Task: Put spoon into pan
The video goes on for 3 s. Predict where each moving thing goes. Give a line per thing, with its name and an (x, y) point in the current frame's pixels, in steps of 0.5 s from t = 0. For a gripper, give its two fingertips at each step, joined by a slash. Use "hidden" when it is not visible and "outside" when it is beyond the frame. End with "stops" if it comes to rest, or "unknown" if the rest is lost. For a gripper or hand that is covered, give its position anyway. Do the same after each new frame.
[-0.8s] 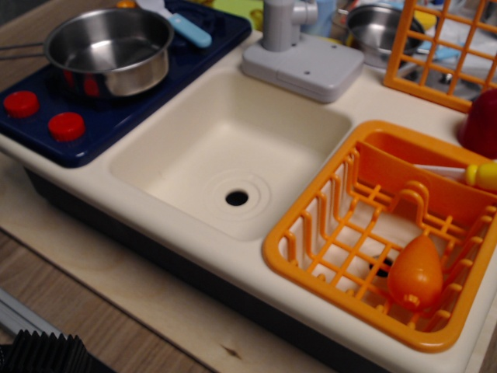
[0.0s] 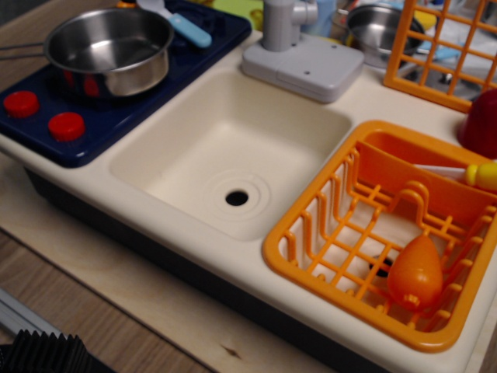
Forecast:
white spoon with blue handle: (174, 19) (174, 19) (173, 19) (157, 13) (161, 6) hidden hidden
black robot gripper: outside (137, 13)/(171, 2) (138, 14)/(168, 3) (141, 15)/(162, 7) (148, 9)/(163, 2) outside outside

